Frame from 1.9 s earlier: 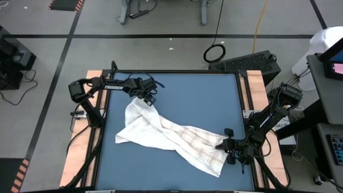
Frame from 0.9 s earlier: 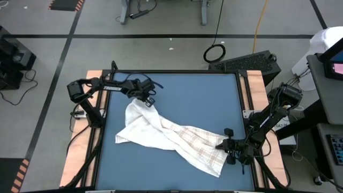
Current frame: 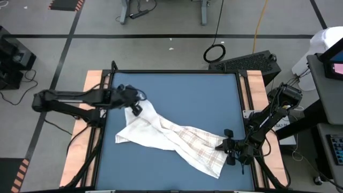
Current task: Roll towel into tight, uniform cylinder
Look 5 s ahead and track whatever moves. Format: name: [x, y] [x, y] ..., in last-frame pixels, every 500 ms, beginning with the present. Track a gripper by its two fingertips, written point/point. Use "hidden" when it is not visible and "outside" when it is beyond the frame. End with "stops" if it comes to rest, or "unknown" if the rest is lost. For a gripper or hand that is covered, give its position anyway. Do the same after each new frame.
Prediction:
white plaid towel: [171, 137] [173, 140] [177, 139] stops
robot's left gripper: [141, 98]/[141, 98] [138, 116]/[138, 116] [134, 123]/[134, 123] [128, 138]/[128, 138] [130, 144]/[130, 151] [142, 140]/[144, 150] [153, 138]/[156, 148] [154, 138]/[158, 148] [155, 130]/[159, 139] [153, 123]/[156, 131] [151, 132]/[153, 141]
robot's right gripper: [216, 149]/[216, 148] [218, 149]/[218, 148] [222, 136]/[222, 136] [223, 128]/[223, 128] [223, 129]/[223, 129] [221, 133]/[221, 133] [221, 133]/[221, 133] [221, 134]/[221, 134] [221, 134]/[221, 134] [221, 134]/[221, 133] [223, 137]/[225, 131]

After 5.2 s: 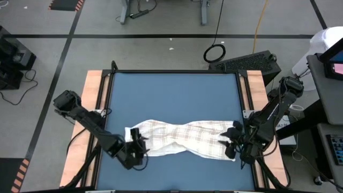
white plaid towel: [180, 139] [180, 139] [180, 139] [180, 139] [180, 139] [179, 140] [179, 141] [178, 141] [182, 139] [185, 139] [188, 140]
robot's left gripper: [149, 139]/[150, 149] [143, 149]/[144, 159] [144, 145]/[146, 155] [148, 141]/[150, 151] [153, 134]/[156, 144] [147, 130]/[149, 139] [145, 132]/[148, 141] [142, 147]/[142, 157] [141, 145]/[143, 154] [144, 147]/[145, 158] [144, 134]/[145, 144]
robot's right gripper: [217, 141]/[219, 135] [196, 157]/[197, 150] [178, 154]/[179, 148] [192, 156]/[193, 150] [199, 157]/[199, 153] [204, 160]/[205, 158] [204, 160]/[204, 158] [194, 149]/[194, 147] [203, 142]/[203, 140] [212, 150]/[212, 148] [193, 142]/[193, 140]

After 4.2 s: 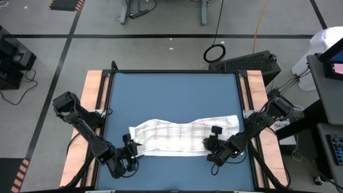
white plaid towel: [183, 138] [187, 139] [190, 141] [193, 142] stops
robot's left gripper: [142, 145]/[144, 155] [146, 142]/[147, 152] [143, 137]/[142, 147] [137, 133]/[133, 141] [144, 133]/[137, 139] [144, 139]/[143, 139] [150, 134]/[150, 134] [149, 134]/[148, 134] [145, 137]/[145, 145] [140, 128]/[139, 137] [142, 131]/[140, 135]
robot's right gripper: [206, 142]/[206, 140] [206, 148]/[206, 146] [186, 145]/[186, 142] [171, 154]/[171, 152] [166, 156]/[166, 154] [169, 155]/[168, 153] [163, 149]/[163, 146] [165, 147]/[166, 143] [167, 149]/[168, 146] [170, 150]/[170, 148] [170, 151]/[170, 148]

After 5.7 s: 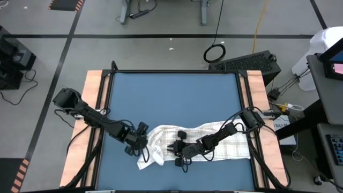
white plaid towel: [195, 143] [195, 143] [193, 142] [192, 142] [190, 139] [189, 138] [189, 138] [189, 138] [189, 138] [188, 138] [188, 141]
robot's left gripper: [147, 137]/[143, 144] [145, 141]/[144, 141] [140, 142]/[140, 142] [135, 139]/[135, 139] [130, 120]/[131, 121] [130, 122]/[131, 127] [134, 128]/[136, 132] [134, 123]/[139, 132] [139, 132]/[140, 134] [137, 145]/[137, 145] [128, 151]/[128, 151]
robot's right gripper: [170, 151]/[170, 149] [170, 150]/[170, 148] [170, 148]/[170, 146] [170, 141]/[171, 139] [170, 141]/[171, 139] [170, 141]/[171, 139] [170, 141]/[171, 139] [170, 142]/[171, 140] [170, 142]/[171, 140] [170, 143]/[171, 141] [170, 149]/[170, 147]

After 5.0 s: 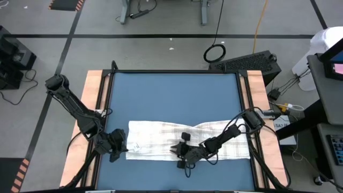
white plaid towel: [188, 141] [186, 142] [184, 143] [183, 144] [182, 145] [182, 145] [182, 145] [182, 145] [182, 145] [184, 147] [185, 149]
robot's left gripper: [128, 151]/[128, 151] [126, 153]/[126, 153] [122, 156]/[122, 156] [118, 160]/[118, 160] [117, 162]/[116, 162] [117, 163]/[116, 165] [124, 157]/[123, 162] [136, 133]/[137, 138] [127, 126]/[130, 130] stops
robot's right gripper: [170, 149]/[170, 147] [177, 147]/[178, 144] [191, 153]/[191, 150] [200, 146]/[201, 144] [200, 147]/[201, 145] [199, 148]/[200, 146] [198, 149]/[199, 147] [192, 155]/[192, 153] [192, 157]/[193, 155] [192, 159]/[193, 156] [178, 163]/[178, 161]

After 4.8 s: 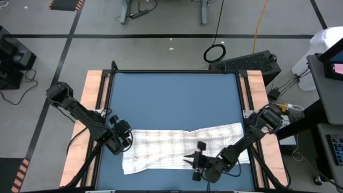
robot's left gripper: [130, 126]/[132, 130] [121, 116]/[124, 120] [128, 121]/[131, 125] [124, 127]/[126, 134] [122, 124]/[124, 133] [125, 132]/[125, 135] [126, 130]/[126, 130] [127, 126]/[127, 126] [128, 127]/[128, 127] [129, 126]/[129, 126] [131, 125]/[131, 126]
robot's right gripper: [183, 159]/[183, 156] [177, 166]/[177, 163] [173, 156]/[173, 153] [174, 155]/[174, 152] [175, 157]/[175, 154] [175, 156]/[175, 153] [170, 144]/[170, 141] [151, 131]/[152, 127] [138, 128]/[139, 120] [135, 131]/[133, 124] [133, 128]/[133, 128]

